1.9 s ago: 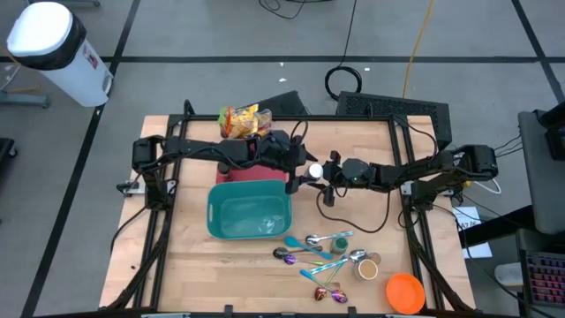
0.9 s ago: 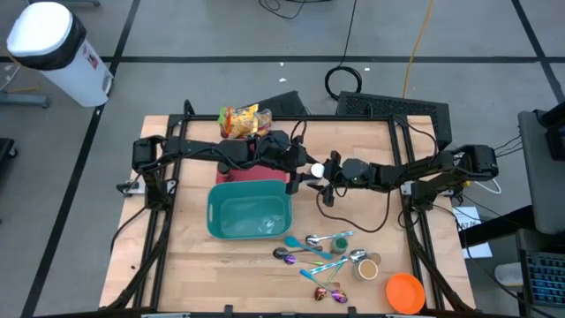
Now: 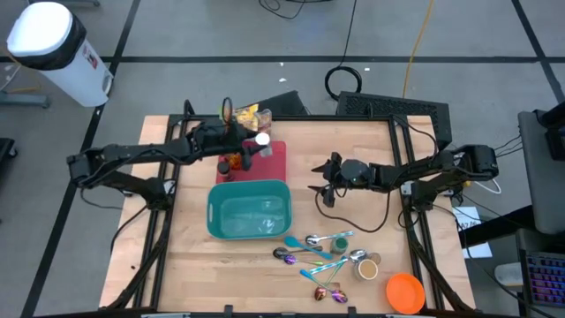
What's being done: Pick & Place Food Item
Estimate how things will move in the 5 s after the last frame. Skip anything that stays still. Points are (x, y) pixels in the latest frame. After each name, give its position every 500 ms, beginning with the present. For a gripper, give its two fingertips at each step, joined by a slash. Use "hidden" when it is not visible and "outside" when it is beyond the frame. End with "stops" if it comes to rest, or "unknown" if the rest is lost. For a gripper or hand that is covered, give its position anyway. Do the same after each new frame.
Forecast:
white-capped shaker: (264, 144) (257, 146) (250, 149) stops
robot's left gripper: (262, 134)/(266, 144) (251, 140)/(256, 149) (247, 141)/(253, 149) (244, 140)/(251, 149) (243, 139)/(251, 149) (243, 137)/(252, 148) (241, 133)/(250, 145) (237, 129)/(246, 141) stops

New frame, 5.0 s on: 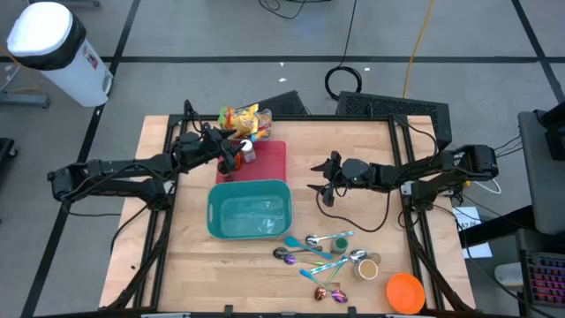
green-capped spice jar: (338, 246) (338, 246) (338, 246) (338, 246) (338, 246) (338, 246) (338, 246) (338, 246) (338, 246) (337, 243) (327, 226)
robot's right gripper: (307, 185)/(310, 170) (304, 182)/(308, 167) (304, 181)/(307, 167) (304, 181)/(307, 167) (303, 181)/(307, 167) (303, 188)/(304, 174) (317, 231)/(315, 209) (345, 247)/(345, 226) (341, 253)/(340, 233) (338, 253)/(338, 233) (336, 248)/(336, 236)

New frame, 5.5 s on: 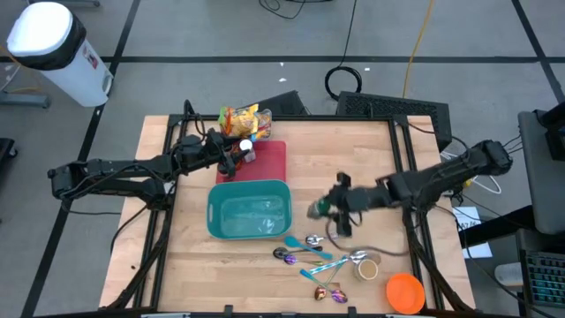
green-capped spice jar: (318, 209) (318, 174) (317, 171) (316, 172) (316, 172) (316, 172) (316, 172) (312, 167) (307, 168) (304, 172) (304, 172)
robot's left gripper: (243, 138)/(250, 150) (242, 139)/(250, 151) (242, 138)/(250, 151) (242, 139)/(249, 151) (242, 139)/(249, 151) (242, 140)/(249, 152) (242, 140)/(249, 152) (242, 136)/(250, 146) (274, 139)/(277, 155) (304, 161)/(303, 178) (305, 159)/(304, 176)
robot's right gripper: (320, 214)/(320, 201) (317, 171)/(320, 161) (314, 175)/(316, 165) (314, 173)/(317, 160) (330, 171)/(334, 157) (326, 184)/(331, 167) (312, 183)/(317, 167) (310, 174)/(313, 165) (299, 177)/(301, 167) stops

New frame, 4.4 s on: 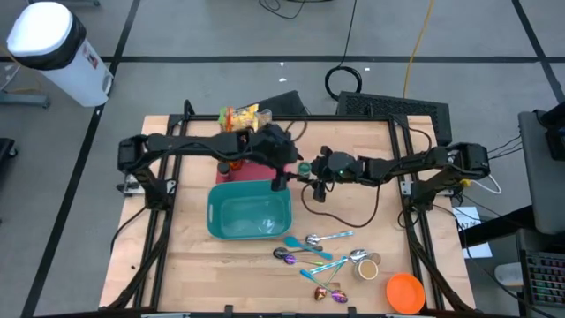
green-capped spice jar: (304, 172) (304, 172) (304, 173) (285, 169) (263, 163) (246, 162) (242, 165) stops
teal plastic bin: (249, 209) (249, 209) (249, 209) (249, 209) (249, 209) (249, 209) (249, 209) (239, 216) (214, 231) (209, 234) (209, 234)
robot's left gripper: (303, 158)/(302, 175) (305, 160)/(305, 177) (305, 159)/(305, 175) (305, 158)/(304, 169) (264, 141)/(267, 151) (245, 156)/(249, 164) (241, 158)/(246, 167) (238, 151)/(249, 167) (243, 150)/(251, 163) (232, 160)/(238, 177) (207, 215)/(208, 234)
robot's right gripper: (299, 178)/(302, 168) (299, 179)/(301, 169) (298, 181)/(300, 170) (299, 185)/(302, 168) (310, 184)/(314, 162) (309, 179)/(315, 157) stops

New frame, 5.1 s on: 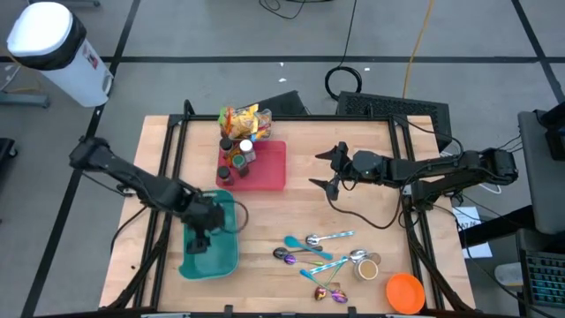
teal plastic bin: (209, 234) (220, 233) (244, 225) (244, 225) (245, 224) (239, 224) (233, 221) (246, 215) (247, 214) stops
robot's left gripper: (213, 225)/(211, 244) (245, 229)/(239, 248) (259, 193)/(261, 212) (232, 186)/(238, 205) (207, 186)/(213, 198) (199, 206)/(200, 206) (189, 202)/(190, 203) (197, 207)/(197, 207) (200, 223)/(201, 223) (203, 217)/(203, 217) (203, 207)/(203, 207)
robot's right gripper: (309, 179)/(315, 157) (309, 178)/(315, 157) (309, 179)/(315, 157) (309, 179)/(315, 157) (308, 184)/(313, 162) (308, 184)/(313, 162) (308, 184)/(313, 161) (306, 179)/(311, 157) (306, 190)/(309, 166) (309, 207)/(308, 182) (310, 213)/(309, 187)

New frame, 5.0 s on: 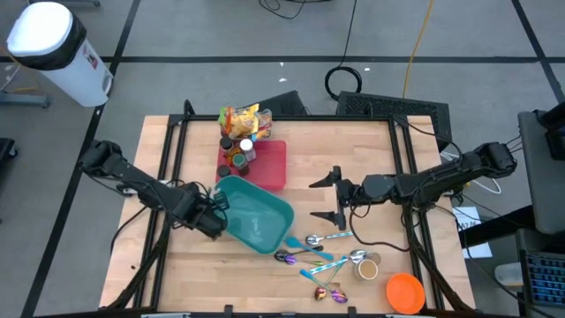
teal plastic bin: (252, 215) (248, 222) (247, 222) (247, 222) (253, 217) (258, 213) (263, 209) (266, 207) (266, 207) (265, 209) (263, 222)
blue plastic spoon: (307, 247) (307, 247) (307, 247) (307, 247) (311, 247) (315, 247) (318, 246) stops
robot's left gripper: (203, 207)/(203, 207) (201, 200)/(211, 199) (214, 199)/(228, 206) (226, 265)/(224, 281) (247, 267)/(247, 268) (258, 256)/(258, 256) (265, 237)/(265, 237) (264, 245)/(265, 245) (231, 219)/(232, 221) (218, 209)/(228, 214) (220, 212)/(220, 212)

